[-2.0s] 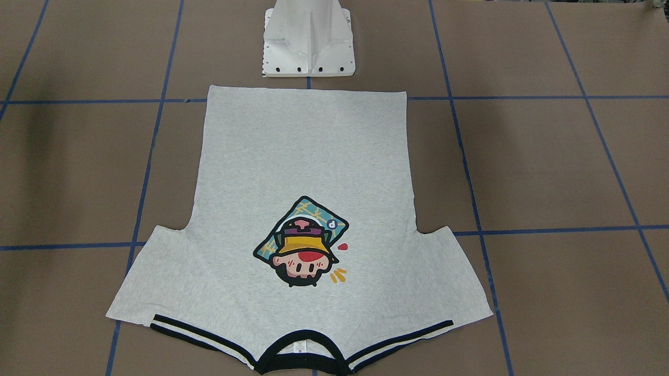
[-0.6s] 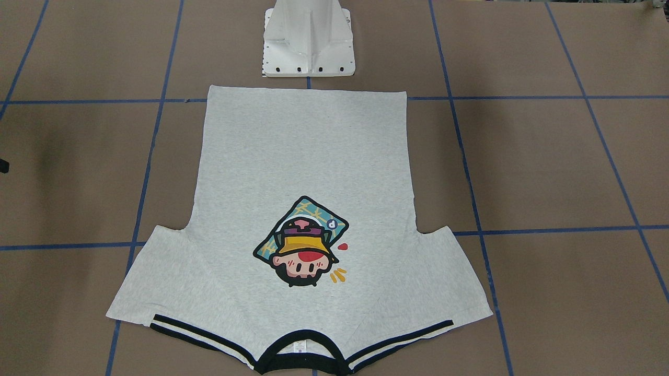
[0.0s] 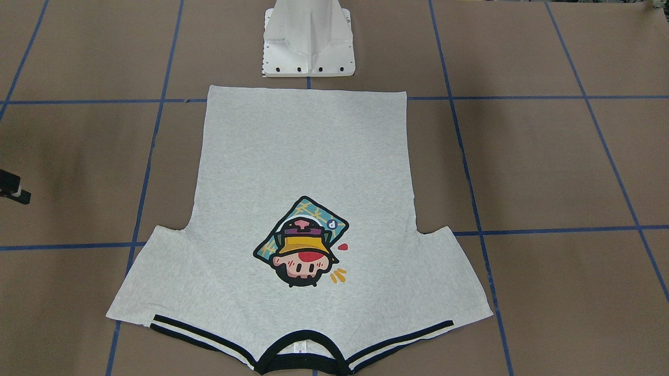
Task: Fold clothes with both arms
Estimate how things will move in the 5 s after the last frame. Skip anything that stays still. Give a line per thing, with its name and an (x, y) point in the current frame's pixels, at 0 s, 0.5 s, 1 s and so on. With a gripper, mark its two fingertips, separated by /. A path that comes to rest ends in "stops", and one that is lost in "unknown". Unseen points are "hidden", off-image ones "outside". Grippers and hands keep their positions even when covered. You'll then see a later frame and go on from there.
robot's left gripper: outside outside outside stops
robot's right gripper: (41, 218)/outside (90, 276)/(48, 274) (126, 326)/(91, 316) (143, 341)/(116, 327) (126, 326)/(100, 315) (121, 321)/(95, 310) (118, 320)/(102, 313) (117, 318)/(117, 318) (163, 294)/(163, 294) (214, 302)/(213, 302) (219, 328)/(219, 328)

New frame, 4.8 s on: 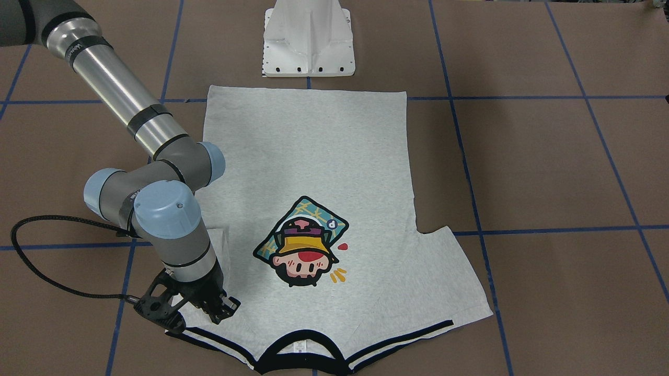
robot's left gripper: outside/(668, 103) outside/(668, 104) outside/(656, 115) (609, 189)/(579, 177) (524, 243)/(491, 242) (507, 263)/(475, 265) (499, 282)/(471, 286) (490, 300)/(469, 302) (490, 303)/(474, 305) (480, 305)/(480, 305) (427, 291)/(427, 291)
robot's right gripper: (219, 319)/(219, 319) (231, 321)/(230, 321) (252, 270)/(224, 264) (242, 209)/(204, 204) (229, 196)/(193, 191) (226, 194)/(190, 189) (224, 194)/(187, 188) (222, 191)/(185, 186) stops

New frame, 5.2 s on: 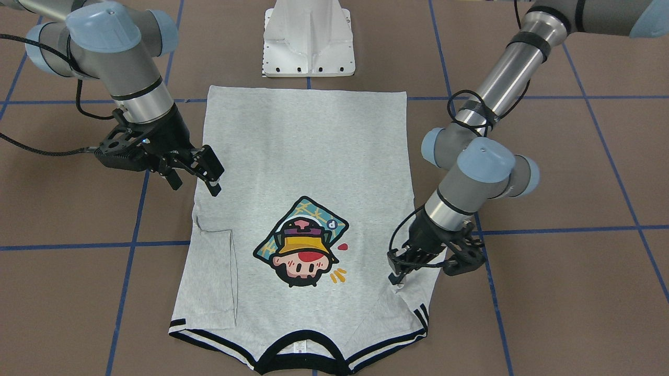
robot's left gripper: (393, 282)/(392, 282) (377, 293)/(376, 294) (366, 306)/(366, 306) (369, 304)/(355, 308) (372, 257)/(348, 258) (397, 193)/(374, 190) (403, 177)/(381, 174) (409, 177)/(387, 174) stops
robot's right gripper: (217, 194)/(181, 188) (216, 196)/(180, 190) (217, 199)/(181, 193) (218, 199)/(182, 193) (210, 181)/(177, 174) (222, 124)/(194, 116) (222, 93)/(198, 84) (229, 93)/(209, 82) (234, 97)/(215, 86) (227, 99)/(208, 87) (226, 96)/(208, 85)

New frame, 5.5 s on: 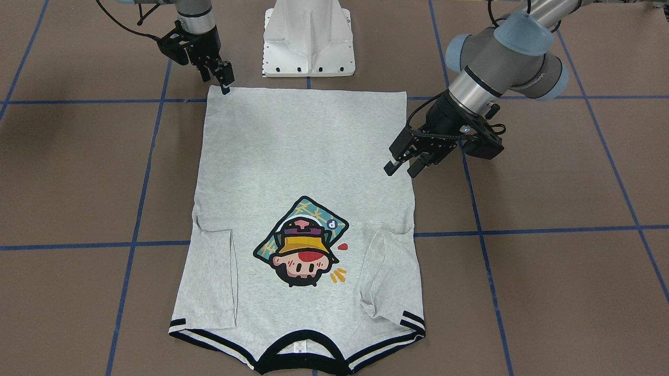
robot's left gripper: (409, 176)/(387, 173) (409, 176)/(387, 173) (409, 176)/(387, 174) (409, 165)/(389, 163) (406, 112)/(389, 112) (405, 84)/(391, 90) (406, 82)/(393, 88) (412, 86)/(399, 93) (409, 88)/(398, 95) stops

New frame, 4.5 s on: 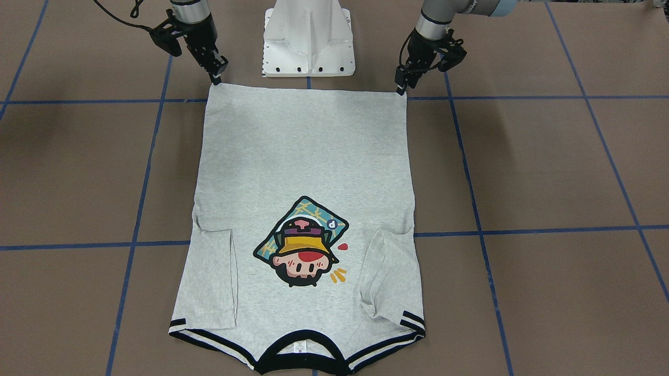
grey cartoon T-shirt: (301, 230) (301, 230) (301, 230) (301, 229) (301, 228) (299, 221) (297, 213) (295, 206) (294, 221) (294, 237) (294, 252)
robot's left gripper: (409, 90)/(399, 95) (406, 92)/(401, 95) (404, 94)/(400, 96) (401, 95)/(401, 95) (390, 81)/(390, 81) (383, 56)/(383, 56) (388, 38)/(387, 38) (398, 90)/(398, 90) (407, 191)/(406, 192) (426, 238)/(426, 238) (420, 263)/(419, 263)
robot's right gripper: (217, 84)/(217, 84) (218, 84)/(217, 84) (218, 84)/(217, 84) (218, 84)/(217, 84) (215, 76)/(215, 76) (214, 45)/(213, 45) (200, 46)/(200, 46) (199, 100)/(199, 100) (177, 176)/(176, 176) (167, 234)/(167, 233) (171, 259)/(170, 259)

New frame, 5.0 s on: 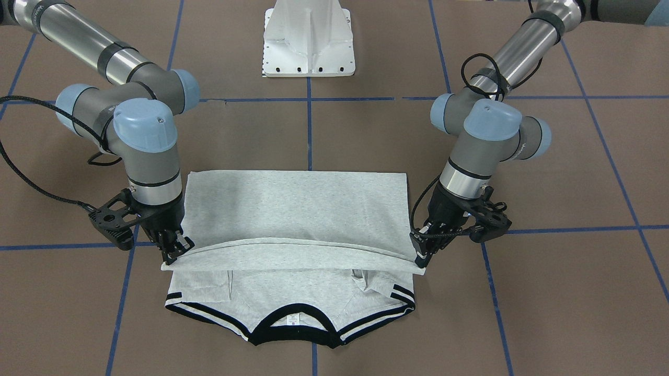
grey cartoon T-shirt: (294, 254) (294, 254) (294, 254) (294, 254) (294, 254) (294, 254) (294, 254) (293, 253) (289, 248) (285, 243) (264, 177)
robot's left gripper: (420, 265)/(419, 265) (421, 276)/(420, 276) (422, 279)/(419, 280) (431, 280)/(420, 284) (428, 276)/(417, 279) (430, 269)/(419, 271) (431, 268)/(420, 271) (430, 268)/(419, 270) (430, 267)/(419, 270) (427, 264)/(416, 266) (418, 242)/(407, 243)
robot's right gripper: (171, 261)/(170, 260) (173, 272)/(173, 272) (174, 278)/(173, 278) (172, 297)/(162, 288) (188, 234)/(175, 223) (204, 189)/(191, 178) (200, 186)/(187, 176) (203, 183)/(190, 172) (199, 178)/(197, 176) (194, 156)/(194, 156) (215, 62)/(214, 62)

